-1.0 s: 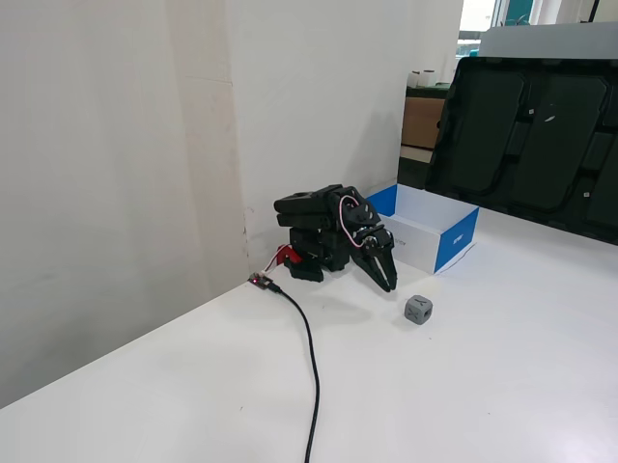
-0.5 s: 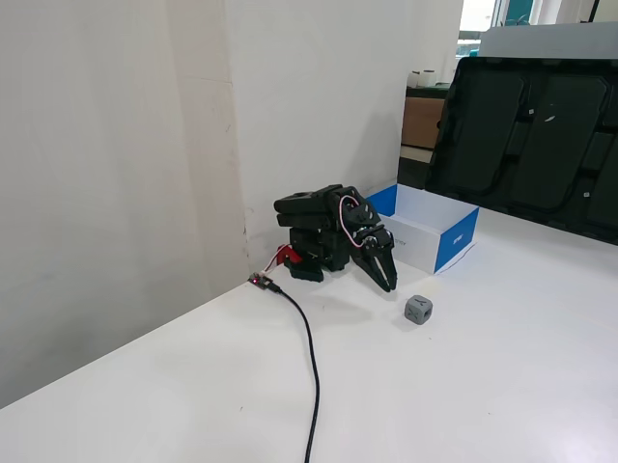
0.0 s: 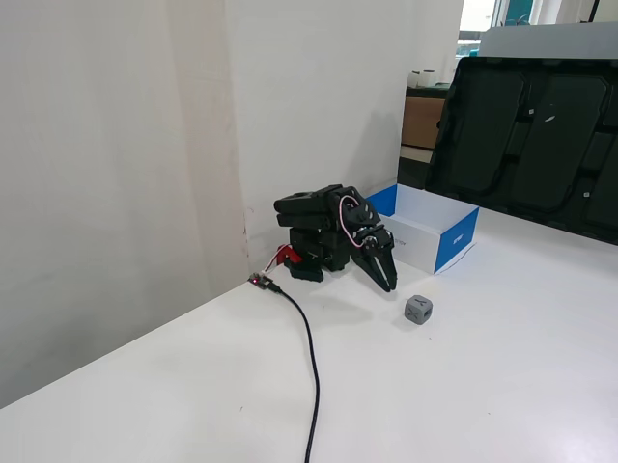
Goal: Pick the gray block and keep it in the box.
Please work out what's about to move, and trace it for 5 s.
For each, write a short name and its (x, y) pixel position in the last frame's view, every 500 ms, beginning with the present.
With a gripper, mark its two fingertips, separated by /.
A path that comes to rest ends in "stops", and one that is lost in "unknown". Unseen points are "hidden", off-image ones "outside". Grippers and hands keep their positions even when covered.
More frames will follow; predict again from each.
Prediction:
gripper: (392, 291)/(392, 291) (392, 291)/(392, 291) (392, 291)/(392, 291) (392, 291)/(392, 291) (398, 278)/(398, 278) (398, 275)/(398, 275) (403, 281)/(417, 284) (405, 289)/(427, 297) (405, 297)/(428, 309) (411, 301)/(431, 312) (411, 307)/(423, 314)

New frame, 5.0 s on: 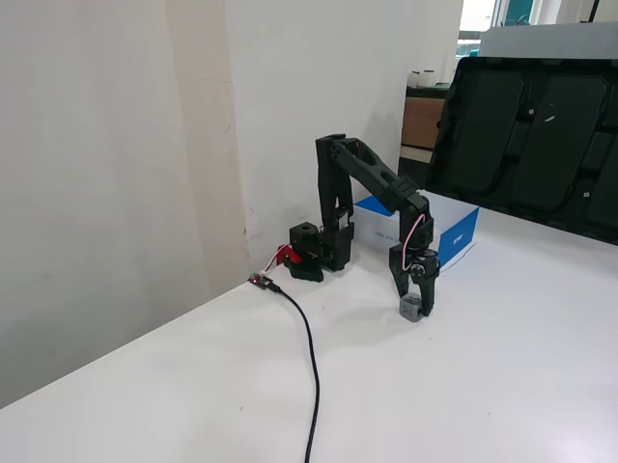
gray block: (412, 308) (416, 302) (452, 255) (447, 201) (435, 186) (430, 227) stops
gripper: (411, 307)/(423, 314) (415, 303)/(426, 309) (446, 260)/(461, 261) (439, 209)/(453, 205) (426, 195)/(438, 189) (425, 201)/(433, 197) (436, 222)/(436, 222) (426, 265)/(426, 265) (409, 273)/(409, 273) (397, 289)/(397, 289) (392, 293)/(392, 293)

